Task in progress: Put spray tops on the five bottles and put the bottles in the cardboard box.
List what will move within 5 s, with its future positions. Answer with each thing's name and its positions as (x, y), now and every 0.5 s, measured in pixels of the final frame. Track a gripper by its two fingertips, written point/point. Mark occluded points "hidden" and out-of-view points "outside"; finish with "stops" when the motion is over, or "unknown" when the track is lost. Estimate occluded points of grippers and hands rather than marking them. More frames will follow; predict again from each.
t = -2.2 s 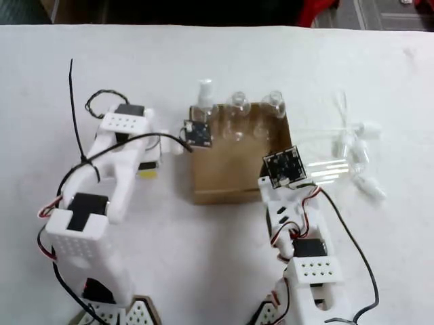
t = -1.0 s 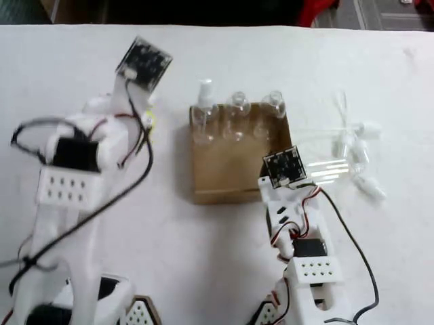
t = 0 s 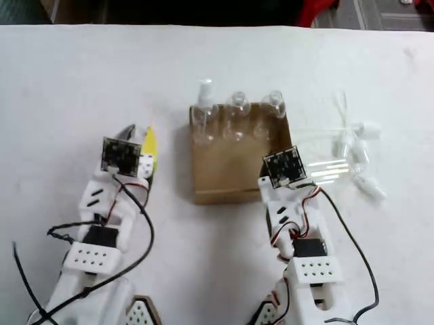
clear plastic bottle: (137, 152) (134, 167) (134, 169) (135, 170) (138, 171) (139, 172) stops
left gripper: (134, 125)/(151, 126) (128, 131)/(138, 131) (129, 134)/(139, 134) (129, 136)/(145, 136) (130, 137)/(161, 137) (129, 142)/(161, 137) (127, 142)/(160, 137) (126, 142)/(158, 136) (125, 143)/(155, 138) (126, 145)/(151, 141) (126, 148)/(146, 145)

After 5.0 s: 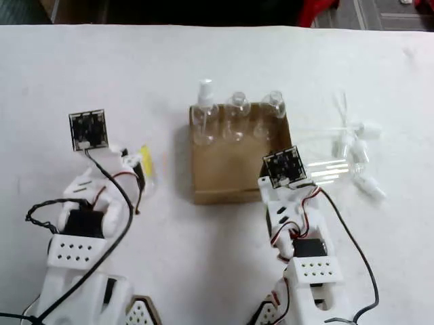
clear plastic bottle: (141, 173) (155, 228) (170, 283) (170, 283) (170, 283) (170, 283) (170, 283) (169, 282) (169, 280) (164, 259) (150, 203)
left gripper: (126, 148)/(146, 145) (123, 144)/(142, 141) (120, 139)/(139, 137) (118, 182)/(150, 185) (117, 224)/(162, 233) (134, 240)/(186, 256) (147, 249)/(200, 270) (151, 256)/(197, 277) (159, 255)/(191, 272) (153, 235)/(183, 248) (133, 182)/(164, 186)

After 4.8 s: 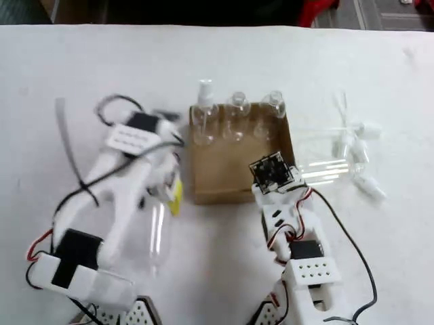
clear plastic bottle: (157, 231) (139, 160) (136, 160) (133, 159) (132, 159) (131, 159) (126, 158) (130, 157) (132, 155) (132, 152) (132, 151)
left gripper: (141, 208)/(174, 215) (122, 142)/(149, 143) (105, 146)/(123, 161) (88, 149)/(97, 180) (99, 145)/(104, 181) (122, 145)/(125, 182) (127, 142)/(133, 177) (138, 134)/(150, 165) (151, 129)/(161, 162) (159, 132)/(163, 165) (159, 134)/(163, 160)

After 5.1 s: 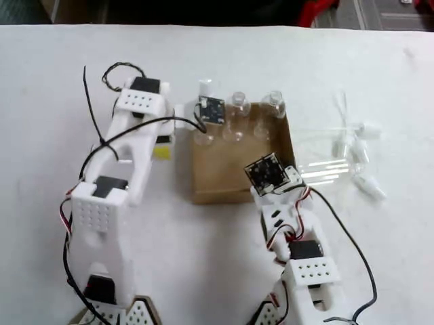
clear plastic bottle: (132, 150) (132, 150) (132, 150) (159, 129) (165, 130) (171, 132) (207, 136) (219, 146) (219, 158) (219, 162) (220, 162)
left gripper: (159, 134)/(163, 158) (159, 135)/(161, 158) (159, 135)/(161, 158) (170, 116)/(174, 142) (170, 110)/(180, 128) (170, 104)/(186, 114) (206, 106)/(223, 115) (218, 115)/(235, 120) (219, 125)/(235, 130) (220, 128)/(241, 138) (220, 130)/(250, 145)
right gripper: (267, 158)/(272, 156) (267, 158)/(272, 156) (267, 158)/(272, 156) (267, 158)/(272, 156) (268, 156)/(273, 154) (269, 154)/(274, 152) (286, 145)/(292, 145) (292, 143)/(298, 143) stops

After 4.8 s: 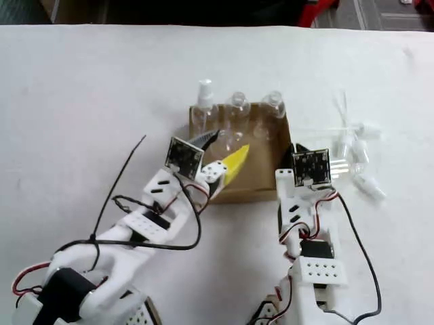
left gripper: (220, 130)/(249, 144) (220, 131)/(252, 146) (209, 131)/(243, 145) (184, 123)/(221, 131) (154, 110)/(180, 112) (124, 96)/(140, 94) (123, 94)/(128, 95) (126, 94)/(130, 95) (133, 97)/(138, 99) (140, 98)/(144, 100) (141, 98)/(145, 100)
right gripper: (292, 143)/(298, 143) (292, 143)/(298, 143) (292, 143)/(298, 143) (292, 143)/(298, 143) (292, 143)/(298, 143) (292, 143)/(298, 143) (292, 143)/(298, 143) (292, 143)/(298, 143) (292, 143)/(298, 143) (292, 143)/(298, 143) (307, 137)/(313, 139)

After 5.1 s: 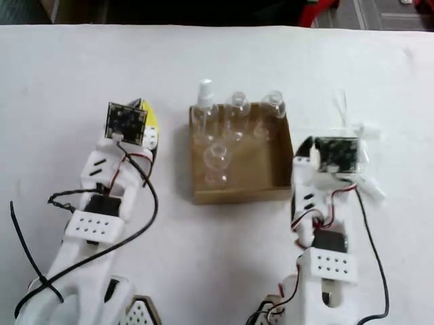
white spray top: (351, 130) (351, 130) (351, 130) (351, 130) (351, 132) (352, 133) (359, 133) (382, 116) (410, 98) (421, 113) (420, 134)
white spray top: (355, 140) (355, 140) (355, 140) (355, 140) (355, 141) (356, 142) (361, 144) (364, 146) stops
right gripper: (311, 136)/(317, 137) (362, 113)/(369, 117) (377, 115)/(386, 127) (376, 119)/(385, 135) (369, 122)/(376, 135) (369, 124)/(374, 134) (377, 122)/(383, 131) (399, 103)/(405, 112) (424, 81)/(430, 90) (432, 90)/(433, 98) (433, 103)/(433, 110)

